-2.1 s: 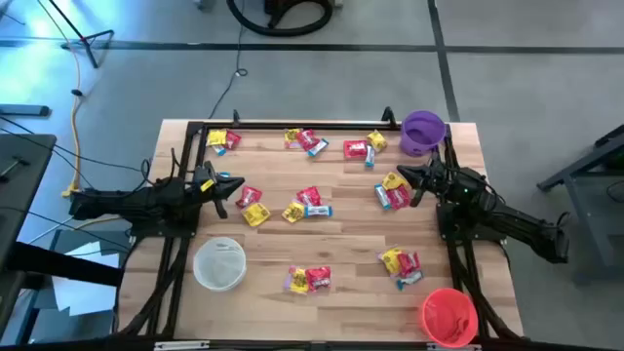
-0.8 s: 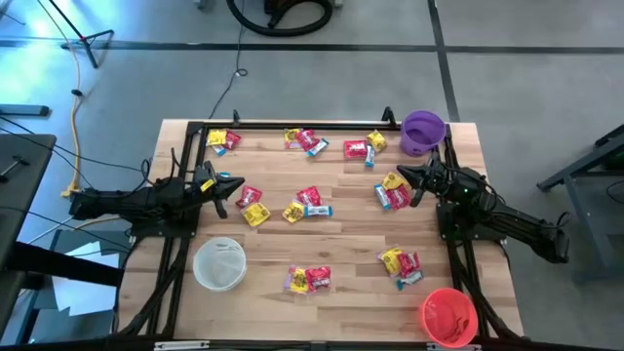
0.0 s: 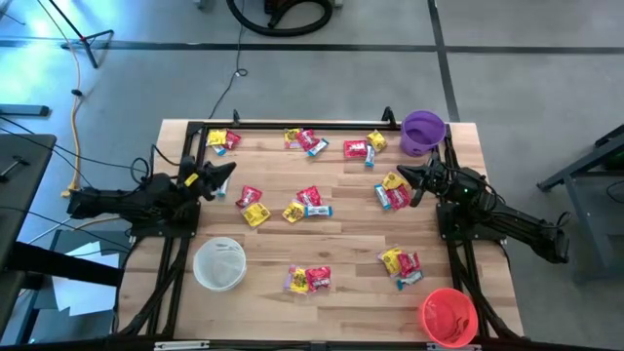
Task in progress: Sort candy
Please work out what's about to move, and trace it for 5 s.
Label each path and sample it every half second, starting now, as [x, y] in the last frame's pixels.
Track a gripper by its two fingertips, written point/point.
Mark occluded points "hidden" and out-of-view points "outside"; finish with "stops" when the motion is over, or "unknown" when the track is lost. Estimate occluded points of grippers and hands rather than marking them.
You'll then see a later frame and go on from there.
yellow candy packet: [255, 214] [255, 214] [255, 214] [255, 214] [257, 214] [258, 214] [272, 204] [295, 187] [317, 172] [336, 164] [343, 162]
robot's left gripper: [236, 164]/[236, 164] [247, 173]/[247, 173] [255, 199]/[257, 201] [255, 198]/[260, 205] [255, 205]/[260, 212] [259, 207]/[260, 208] [276, 194]/[276, 194] [295, 175]/[295, 175] [315, 169]/[315, 169] [337, 155]/[337, 155] [348, 150]/[348, 150]
robot's right gripper: [397, 167]/[397, 167] [397, 167]/[397, 167] [397, 167]/[397, 167] [397, 167]/[397, 167] [397, 167]/[397, 167] [397, 167]/[397, 167] [397, 167]/[397, 167] [397, 167]/[397, 167] [397, 165]/[397, 165] [403, 158]/[403, 158] [391, 153]/[392, 150]

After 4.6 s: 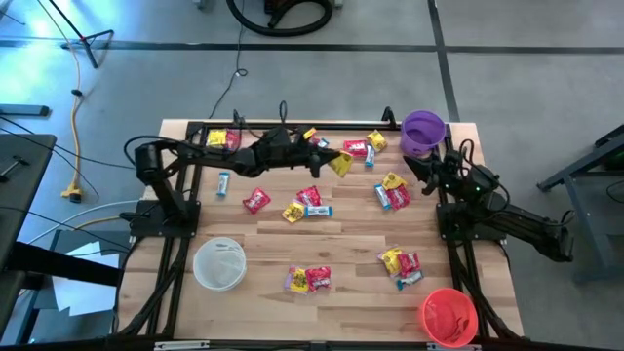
yellow candy packet: [340, 163] [344, 161] [347, 160] [347, 160] [347, 159] [372, 146] [398, 134] hidden hidden hidden hidden
robot's left gripper: [341, 154]/[341, 154] [348, 149]/[348, 149] [347, 149]/[347, 149] [347, 149]/[347, 149] [348, 149]/[349, 150] [343, 141]/[345, 145] [327, 139]/[329, 145] [319, 140]/[322, 146] [316, 145]/[319, 150] [318, 159]/[320, 166] [313, 157]/[315, 163]
robot's right gripper: [403, 156]/[403, 155] [387, 151]/[388, 148] [367, 149]/[369, 146] [352, 159]/[354, 156] [350, 155]/[351, 155] [364, 145]/[364, 145] [402, 134]/[402, 134] [433, 123]/[434, 123] [433, 128]/[433, 128] [418, 126]/[418, 126] [415, 115]/[415, 115]

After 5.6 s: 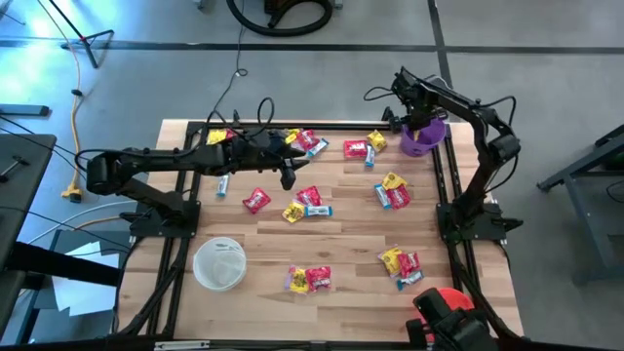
blue and white candy bar: [318, 211] [318, 211] [318, 211] [318, 211] [318, 211] [317, 209] [303, 215] [269, 233] [236, 257] [227, 251] [226, 270]
robot's left gripper: [306, 155]/[308, 161] [297, 166]/[300, 173] [296, 189]/[297, 190] [299, 208]/[299, 216] [310, 205]/[311, 216] [308, 206]/[309, 214] [311, 204]/[311, 205] [273, 213]/[273, 213] [219, 261]/[220, 261] [215, 261]/[215, 261] [213, 266]/[216, 269]
robot's right gripper: [415, 130]/[416, 130] [411, 120]/[423, 115] [388, 124]/[389, 124] [384, 150]/[384, 150] [380, 148]/[380, 148] [380, 148]/[380, 148] [380, 148]/[380, 148] [378, 145]/[378, 145] [378, 145]/[378, 145] [378, 145]/[378, 145] [374, 154]/[374, 154]

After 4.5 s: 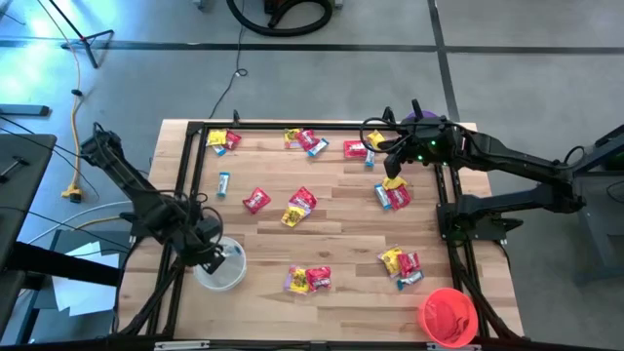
blue and white candy bar: [227, 251] [226, 270] stops
robot's left gripper: [215, 261]/[215, 261] [213, 266]/[216, 269] [233, 252]/[233, 253] [260, 235]/[260, 235] [264, 226]/[264, 226] [265, 220]/[265, 220] [265, 220]/[265, 220] [266, 219]/[266, 219] [266, 219]/[266, 219] [268, 211]/[268, 211] [269, 204]/[269, 204]
robot's right gripper: [378, 145]/[378, 145] [374, 154]/[374, 154] [341, 219]/[341, 217] [330, 272]/[332, 259] [327, 281]/[330, 265] [320, 283]/[322, 266] [317, 275]/[318, 271] [342, 269]/[342, 269] [424, 290]/[424, 289] [458, 315]/[458, 315] [455, 316]/[458, 308]

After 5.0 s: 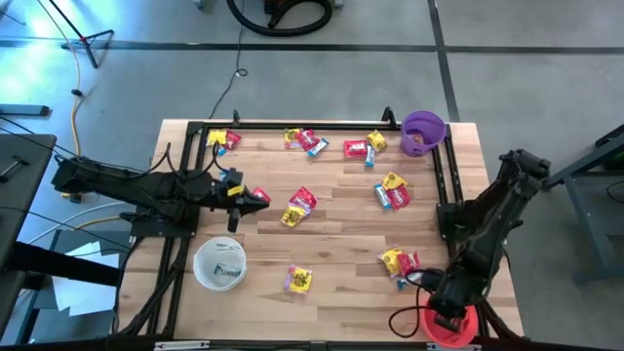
robot's right gripper: [455, 316]/[458, 308] [414, 266]/[423, 259] [395, 261]/[405, 257] [395, 264]/[404, 260] [402, 260]/[402, 260] [400, 279]/[400, 279] [438, 320]/[438, 320] [434, 323]/[437, 320] [435, 313]/[438, 308] [374, 258]/[374, 257] [341, 225]/[341, 225]

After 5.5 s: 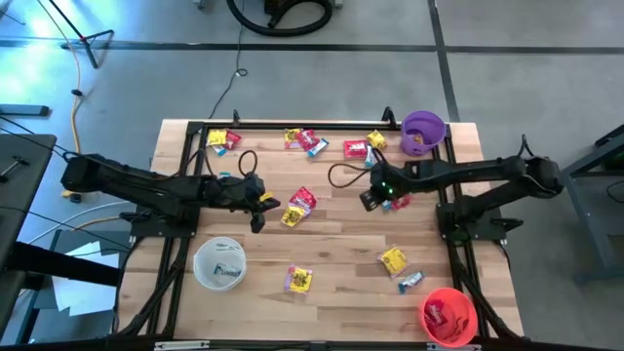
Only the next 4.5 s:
blue and white candy bar: [382, 196] [382, 196] [382, 196] [360, 206] [323, 222] [293, 234] [273, 237] [253, 241] [233, 249] [225, 255]
robot's left gripper: [281, 203]/[281, 203] [292, 197]/[292, 197] [291, 196]/[291, 196] [291, 197]/[291, 197] [291, 196]/[291, 197] [293, 194]/[293, 194] [274, 191]/[274, 191] [251, 202]/[251, 202] [229, 189]/[229, 189] [227, 189]/[227, 189]
robot's right gripper: [370, 194]/[371, 193] [378, 193]/[386, 188] [379, 196]/[385, 193] [367, 187]/[368, 187] [317, 202]/[318, 202] [283, 237]/[283, 236] [261, 237]/[261, 237] [247, 240]/[247, 239] [225, 246]/[225, 246] [223, 252]/[224, 247]

